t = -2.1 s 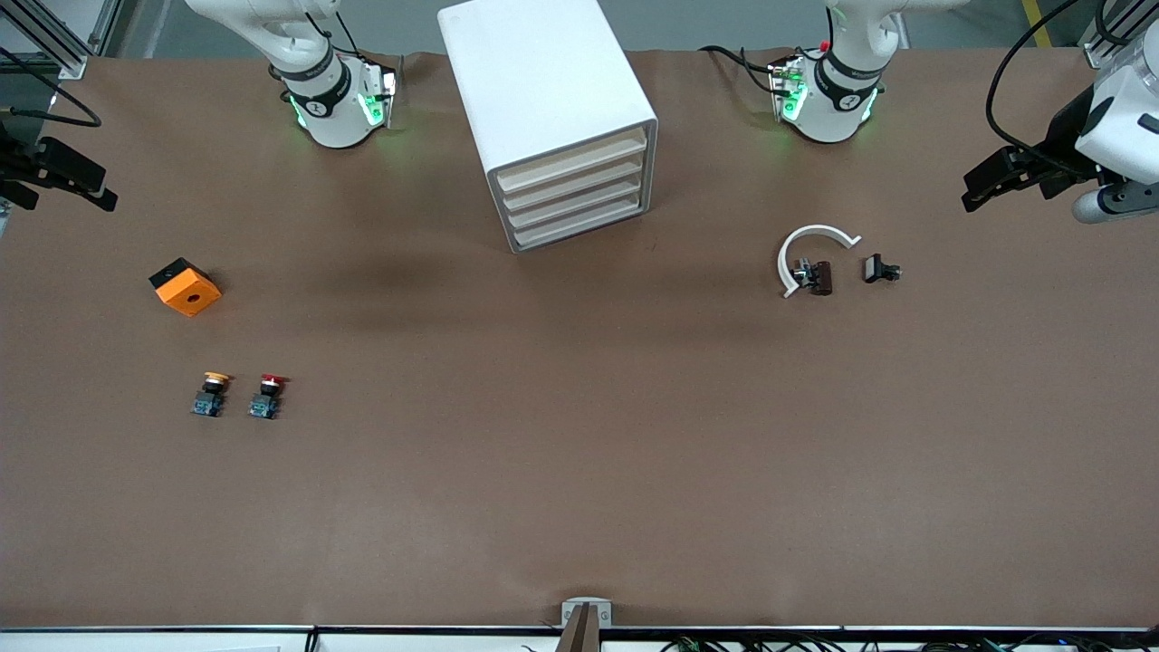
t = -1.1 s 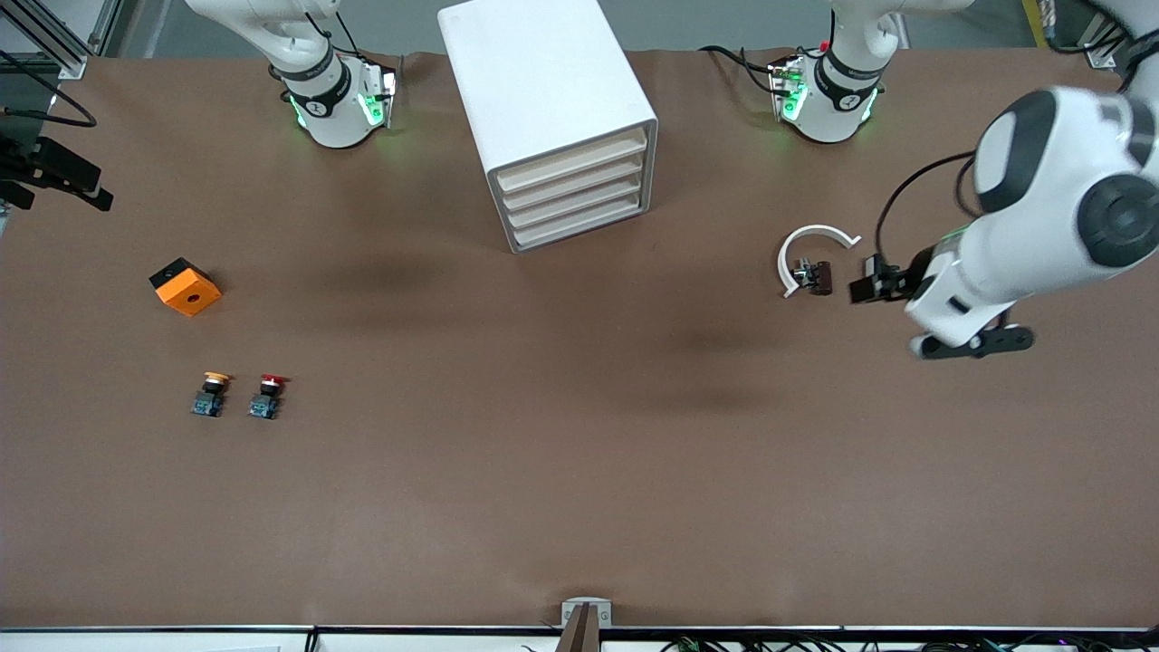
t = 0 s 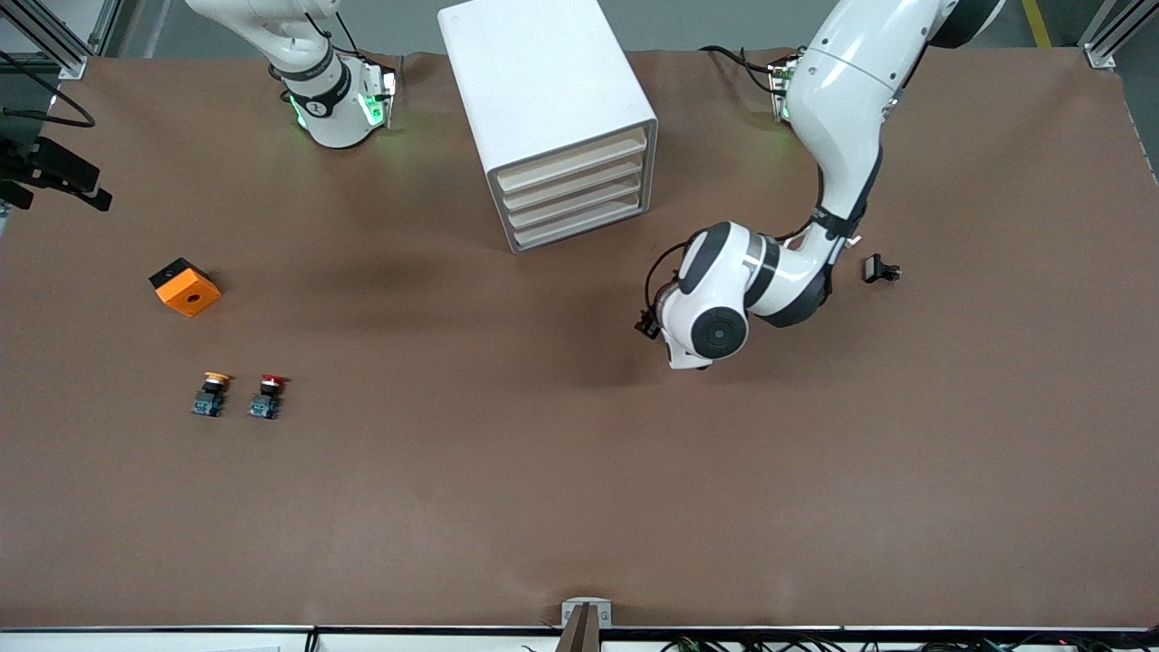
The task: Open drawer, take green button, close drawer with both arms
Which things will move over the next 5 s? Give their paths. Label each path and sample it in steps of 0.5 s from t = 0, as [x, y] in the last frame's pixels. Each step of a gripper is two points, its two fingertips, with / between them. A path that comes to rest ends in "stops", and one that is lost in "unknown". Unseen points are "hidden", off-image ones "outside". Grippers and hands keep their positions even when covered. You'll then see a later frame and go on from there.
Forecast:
white drawer: [563, 167] [563, 167] [563, 167] [563, 167] [563, 168] [565, 173] [566, 178] [575, 203] [580, 217] stops
green button: hidden hidden hidden hidden hidden hidden [589, 188] [597, 210] [602, 222] stops
robot's left gripper: [644, 312]/[673, 274] [620, 290]/[636, 247] [596, 267]/[603, 224] [595, 250]/[596, 209] [591, 233]/[590, 200] [583, 206]/[583, 186] [584, 196]/[584, 192] [597, 237]/[597, 233] [597, 273]/[597, 247] [643, 332]/[645, 286] [713, 372]/[730, 320]
robot's right gripper: [34, 203]/[107, 204] [34, 203]/[107, 204] [25, 201]/[100, 203] [35, 221]/[107, 225] [74, 277]/[138, 282] [96, 278]/[158, 293] [141, 279]/[203, 298] [254, 285]/[311, 308] [384, 263]/[436, 292] [468, 247]/[515, 277] [519, 246]/[563, 275]

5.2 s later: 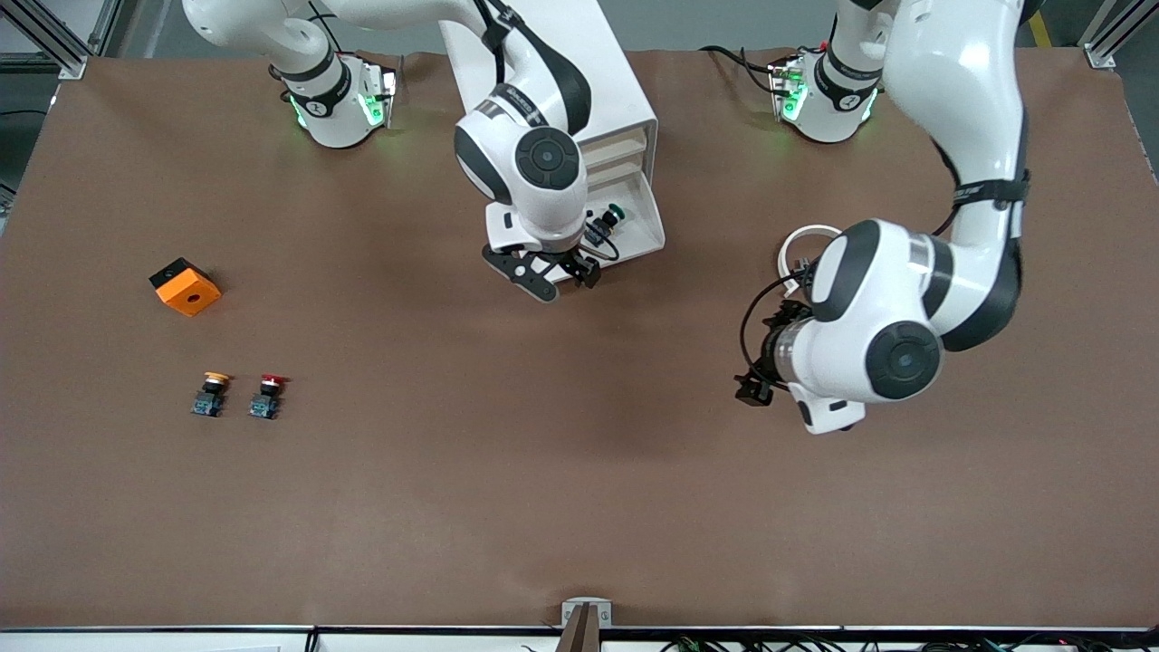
green button: [603, 225] hidden hidden hidden hidden hidden hidden hidden [593, 248] [514, 295] [437, 334]
robot's left gripper: [740, 378]/[766, 326] [812, 370]/[845, 320] [828, 358]/[871, 316] [800, 363]/[846, 330] [746, 350]/[791, 324] [735, 340]/[780, 315] [734, 337]/[779, 313] [730, 337]/[775, 313] [679, 337]/[724, 316] [632, 330]/[675, 312] [592, 297]/[635, 284]
robot's right gripper: [535, 251]/[577, 280] [554, 246]/[595, 274] [568, 231]/[609, 256] [570, 227]/[611, 251] [573, 223]/[613, 247] [575, 225]/[614, 249] [581, 228]/[613, 248] [592, 232]/[609, 243] [597, 240]/[615, 251] [533, 301]/[555, 309] [418, 351]/[441, 358]

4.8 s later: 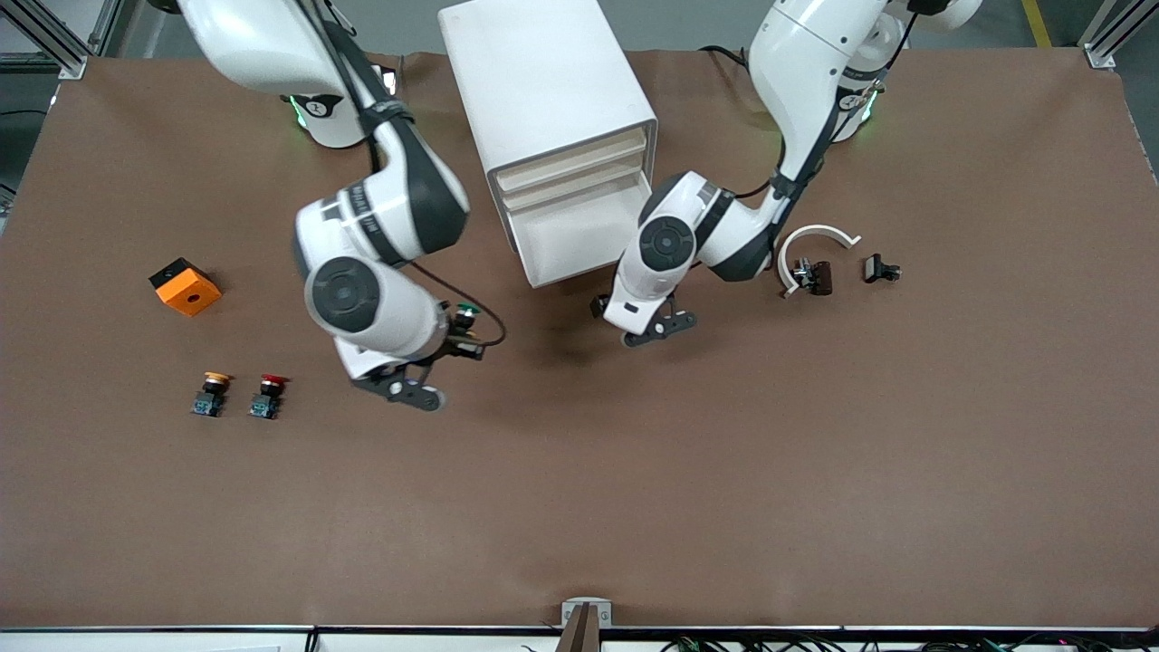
white drawer: [581, 219] [578, 209] [568, 180] [563, 167] stops
green button: [462, 326] [389, 350] [336, 377] [316, 391] [322, 401] [320, 397] [319, 395] stops
robot's left gripper: [604, 311]/[647, 296] [574, 277]/[617, 264] [565, 246]/[607, 235] [562, 241]/[604, 228] [563, 241]/[604, 228] [565, 247]/[606, 232] [554, 226]/[595, 209] [562, 255]/[603, 233] [671, 352]/[712, 320] [813, 365]/[858, 326] [914, 298]/[976, 270]
robot's right gripper: [444, 343]/[467, 350] [372, 370]/[395, 376] [321, 398]/[344, 402] [300, 409]/[322, 413] [307, 420]/[327, 424] [304, 415]/[324, 418] [294, 409]/[314, 412] [294, 405]/[314, 409] [305, 403]/[325, 406] [311, 403]/[331, 406] [289, 402]/[334, 410]

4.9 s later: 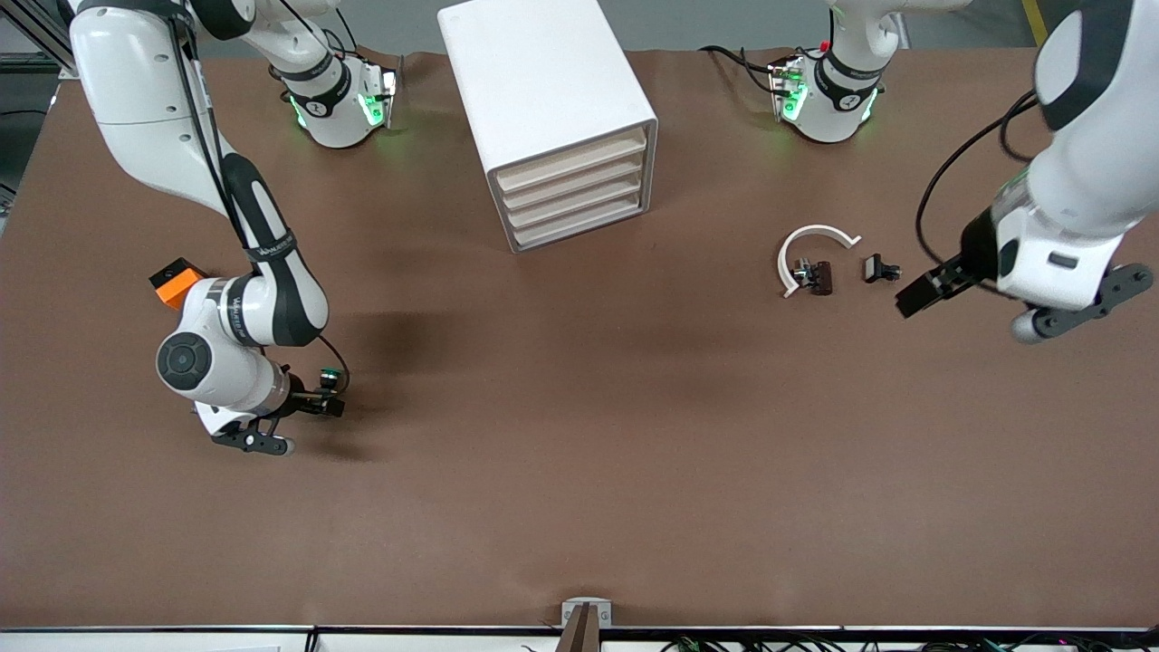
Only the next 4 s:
robot's left gripper: [901, 313]/[959, 282] [949, 246]/[1021, 231] [981, 202]/[1059, 196] [976, 194]/[1054, 188] [979, 197]/[1055, 191] [984, 198]/[1061, 190] [987, 198]/[1064, 190] stops
robot's right gripper: [294, 403]/[334, 411] [252, 382]/[303, 390] [158, 338]/[218, 340] [92, 293]/[160, 293] [54, 281]/[125, 282] [34, 259]/[109, 261] [21, 237]/[97, 239] [19, 215]/[95, 217] [24, 203]/[99, 204]

